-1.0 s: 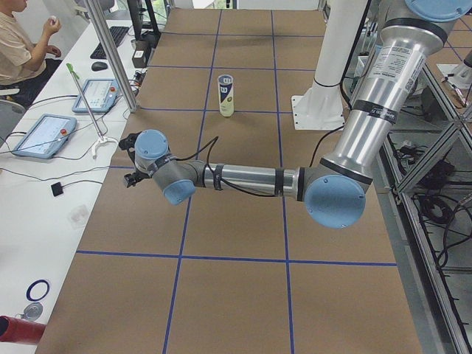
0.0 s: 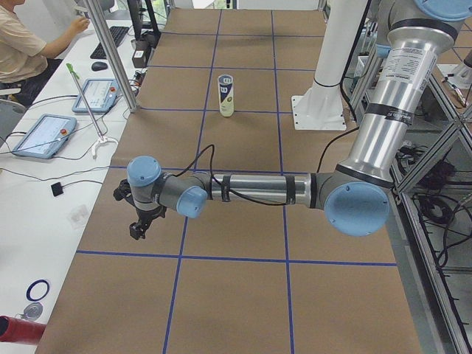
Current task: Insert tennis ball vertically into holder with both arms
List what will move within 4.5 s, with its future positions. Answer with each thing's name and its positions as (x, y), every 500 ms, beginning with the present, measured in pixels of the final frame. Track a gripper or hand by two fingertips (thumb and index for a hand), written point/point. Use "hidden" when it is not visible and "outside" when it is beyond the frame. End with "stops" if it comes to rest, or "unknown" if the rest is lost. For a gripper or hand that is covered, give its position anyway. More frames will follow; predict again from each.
human hand on the left: outside outside outside (7, 18)/(4, 11) (6, 18)/(3, 11) (6, 18)/(3, 11) (5, 18)/(2, 12) (12, 23)/(11, 18) (34, 36)/(38, 35) (10, 16)/(7, 10)
human hand on the right: (81, 18)/(88, 20) (70, 32)/(77, 35) (60, 46)/(66, 50) (54, 54)/(60, 58) (53, 54)/(59, 58) (53, 54)/(59, 58) (53, 54)/(59, 58) (49, 49)/(55, 53) (35, 34)/(40, 35) (4, 16)/(8, 10)
robot's left gripper: (143, 236)/(162, 218) (157, 239)/(174, 218) (199, 256)/(211, 233) (205, 279)/(218, 255) (208, 272)/(215, 246) (211, 265)/(217, 239) stops

